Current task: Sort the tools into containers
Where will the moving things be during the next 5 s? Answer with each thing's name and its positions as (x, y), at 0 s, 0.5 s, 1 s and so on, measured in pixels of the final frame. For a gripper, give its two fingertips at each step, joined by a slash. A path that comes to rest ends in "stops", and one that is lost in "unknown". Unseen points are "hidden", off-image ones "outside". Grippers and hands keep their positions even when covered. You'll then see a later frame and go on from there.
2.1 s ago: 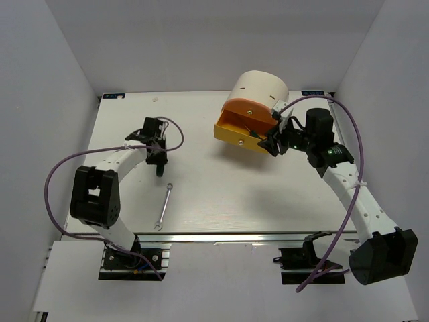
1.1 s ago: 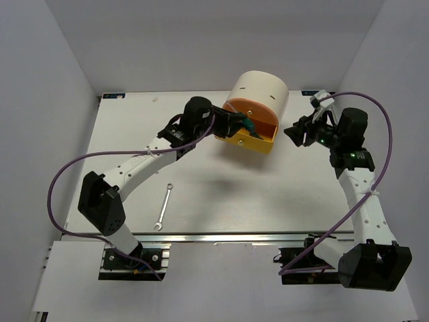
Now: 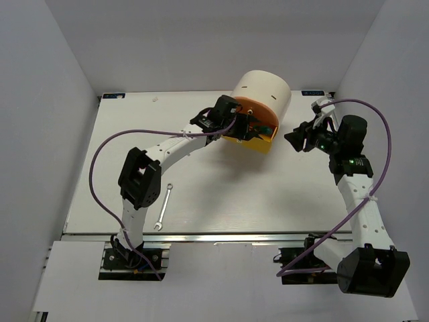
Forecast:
yellow drawer: (245, 131) (245, 131) (245, 131) (247, 129) (251, 124) (254, 121) (254, 120) (254, 120) (256, 119) stops
robot's left gripper: (259, 133)/(260, 123) (257, 118)/(257, 118) (224, 147)/(224, 146) (233, 149)/(236, 146) (242, 138)/(247, 132) (247, 128)/(248, 126) (246, 133)/(249, 129) (244, 141)/(249, 136) (248, 139)/(252, 135) (252, 136)/(252, 136) (245, 146)/(247, 142)
robot's right gripper: (285, 134)/(294, 129) (283, 136)/(291, 130) (285, 112)/(290, 109) (274, 100)/(285, 93) (275, 104)/(285, 97) (275, 111)/(285, 105) (275, 113)/(286, 107) (275, 113)/(286, 106) (275, 115)/(286, 108) (275, 116)/(286, 110) (276, 119)/(287, 112)

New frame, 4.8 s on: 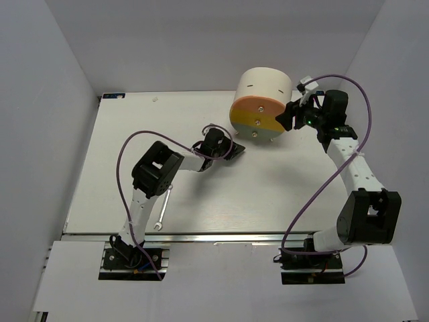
yellow drawer: (259, 118) (259, 118) (259, 118) (260, 118) (259, 117) (255, 119) (252, 121) stops
grey-green drawer: (257, 131) (257, 131) (257, 131) (258, 131) (257, 131) (250, 134) (246, 137) stops
robot's left gripper: (244, 148)/(244, 148) (252, 133)/(254, 129) (253, 138)/(257, 133) (255, 137)/(259, 131) (255, 135)/(256, 132) (247, 143)/(248, 140) (240, 151)/(244, 147) (227, 150)/(232, 144) (175, 167)/(184, 162) (160, 196)/(172, 195) (161, 203)/(172, 203)
robot's right gripper: (276, 117)/(287, 111) (277, 119)/(288, 112) (283, 117)/(295, 111) (283, 118)/(295, 112) (283, 119)/(295, 113) (284, 119)/(295, 113) (283, 120)/(295, 113) (279, 130)/(289, 119) (234, 168)/(235, 153) (226, 175)/(229, 162) (229, 172)/(234, 159)

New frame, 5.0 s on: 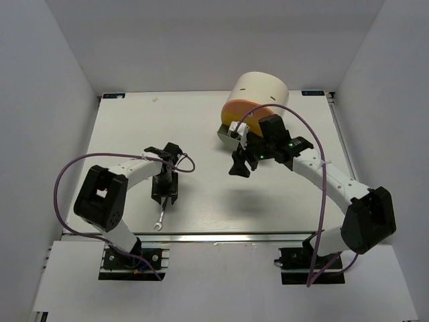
silver wrench: (164, 207) (169, 209) (177, 200) (193, 182) (217, 153) (239, 136) (249, 131) (247, 126) (248, 129) (249, 132) (246, 135)
robot's left gripper: (161, 203)/(172, 203) (168, 207)/(170, 207) (175, 198)/(177, 198) (192, 177)/(194, 177) (216, 152)/(217, 151) (239, 137)/(240, 135) (245, 128)/(246, 126) (244, 125)/(244, 124) (246, 129)/(246, 127) (246, 131)/(247, 126) (246, 133)/(247, 125)
robot's right gripper: (229, 172)/(234, 159) (235, 168)/(240, 155) (238, 165)/(244, 153) (242, 162)/(249, 150) (263, 147)/(269, 140) (268, 145)/(271, 143) (271, 145)/(274, 142) stops

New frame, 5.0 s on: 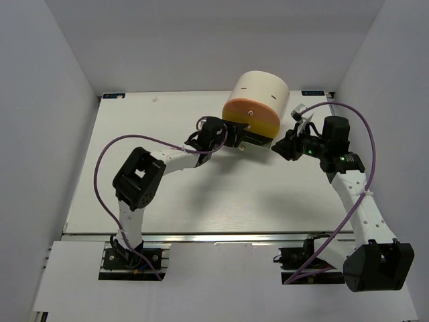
robot's left gripper: (246, 134)/(247, 125) (222, 135)/(222, 134) (197, 146)/(199, 143) (188, 161)/(192, 154) (182, 168)/(187, 160) (178, 170)/(184, 161) stops
robot's right gripper: (272, 147)/(276, 143) (268, 152)/(273, 145) (251, 160)/(252, 158) (236, 144)/(237, 141) (221, 131)/(222, 130) (219, 128)/(220, 128) (220, 131)/(221, 131) stops

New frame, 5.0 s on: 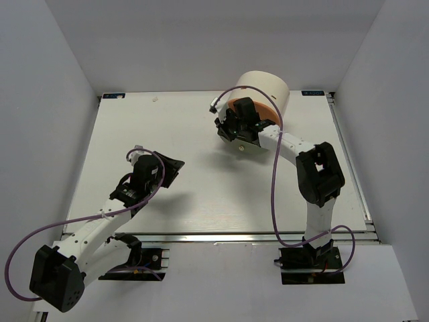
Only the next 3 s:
robot's right gripper: (219, 133)/(219, 133) (221, 131)/(221, 131) (221, 132)/(221, 132) (221, 128)/(221, 127) (226, 148)/(226, 148) (241, 140)/(241, 140) (244, 134)/(244, 134)

